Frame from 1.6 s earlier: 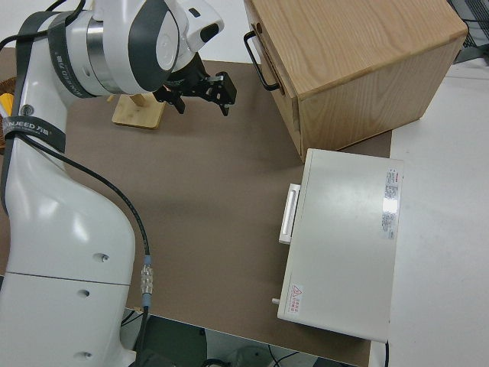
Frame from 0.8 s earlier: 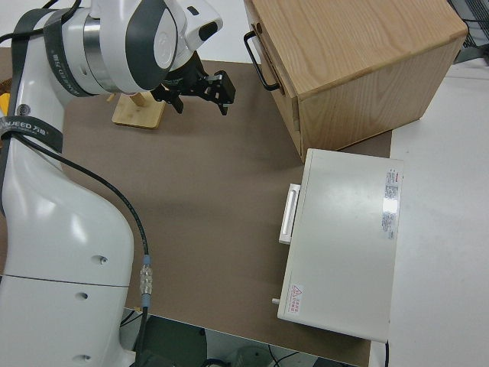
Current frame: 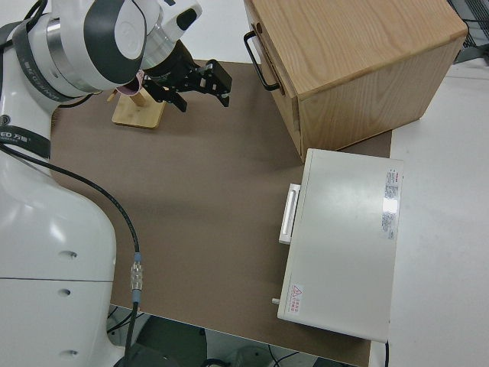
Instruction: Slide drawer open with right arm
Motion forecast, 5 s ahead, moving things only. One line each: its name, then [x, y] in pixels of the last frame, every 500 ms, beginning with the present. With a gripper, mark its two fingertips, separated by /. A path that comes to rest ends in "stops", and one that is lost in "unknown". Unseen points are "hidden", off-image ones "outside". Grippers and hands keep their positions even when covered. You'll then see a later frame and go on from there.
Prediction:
wooden drawer with black handle: [321, 50] [321, 50] [321, 50] [321, 50] [321, 50] [321, 50] [321, 50] [321, 50] [313, 53] [304, 57] [290, 62]
robot's right gripper: [228, 103]/[188, 108] [229, 86]/[199, 105] [237, 67]/[216, 94] [235, 55]/[223, 85] [238, 42]/[235, 74] [244, 39]/[246, 70] [251, 39]/[256, 69] [258, 45]/[261, 66] [264, 53]/[265, 59] [254, 56]/[255, 63] [230, 66]/[232, 72]

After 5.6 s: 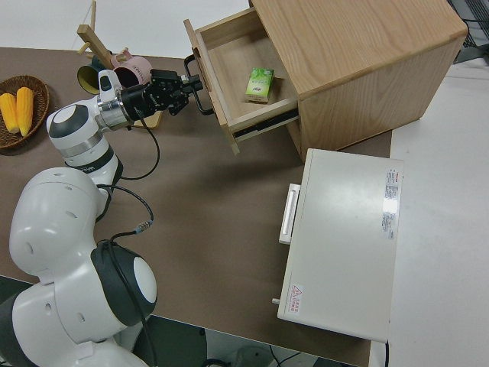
wooden drawer with black handle: [265, 72] [251, 78] [237, 84] [225, 89] stops
small green carton: [260, 85] [245, 91] [230, 98] [218, 103] stops
robot's right gripper: [200, 78]/[203, 84] [177, 88]/[180, 94] [160, 97]/[163, 102] [157, 98]/[160, 104] [153, 94]/[160, 107] [142, 93]/[157, 115] [136, 102]/[144, 122] [132, 106]/[127, 122] [148, 102]/[130, 114] [167, 99]/[139, 107] [192, 103]/[158, 105]

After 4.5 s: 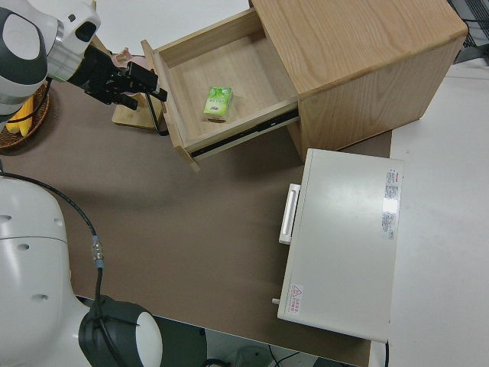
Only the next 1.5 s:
robot's right gripper: [165, 98]/[138, 107] [190, 102]/[156, 105] [226, 103]/[186, 101] [238, 109]/[196, 104]

